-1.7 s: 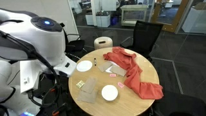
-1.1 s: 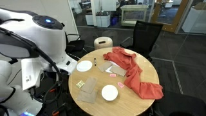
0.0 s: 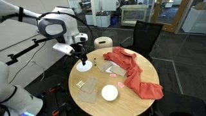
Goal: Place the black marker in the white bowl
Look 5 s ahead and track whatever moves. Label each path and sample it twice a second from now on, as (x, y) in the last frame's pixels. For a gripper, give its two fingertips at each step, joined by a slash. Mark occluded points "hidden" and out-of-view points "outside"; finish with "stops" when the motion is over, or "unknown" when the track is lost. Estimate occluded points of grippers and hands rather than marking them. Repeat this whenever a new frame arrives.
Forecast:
gripper: (85, 64)/(76, 61) (89, 55)/(81, 53) (91, 52)/(83, 51) (91, 51)/(83, 51) (94, 51)/(85, 52) (97, 51)/(89, 52) (99, 55)/(92, 56) (98, 57)/(91, 57) (99, 57)/(92, 59) (100, 57)/(93, 59) (100, 58)/(93, 59)

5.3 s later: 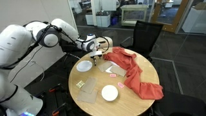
black marker: (95, 62) (97, 61) (98, 60) (100, 55) (101, 55) (102, 60) (103, 65) (103, 66) (105, 69) (107, 73) (109, 78)
gripper: (100, 58)/(94, 60) (99, 59)/(97, 60) (100, 58)/(98, 58) (102, 52)/(101, 53) (104, 52)/(103, 52) (106, 56)/(104, 56) (108, 61)/(107, 60) (108, 62)/(107, 62) (113, 66)/(113, 65) (113, 71)/(113, 70) (114, 76)/(114, 75)

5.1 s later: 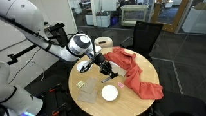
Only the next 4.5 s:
black marker: (109, 79) (110, 85) (110, 87) (112, 87) (114, 88) (116, 89) (115, 89) (115, 90) (114, 92) (112, 94)
gripper: (114, 77)/(114, 75) (114, 85)/(115, 83) (113, 87)/(114, 85) (115, 87)/(116, 85) (116, 88)/(118, 86) (118, 90)/(119, 88) (118, 89)/(119, 88) (117, 91)/(118, 89) (114, 92)/(119, 85) (114, 87)/(119, 80)

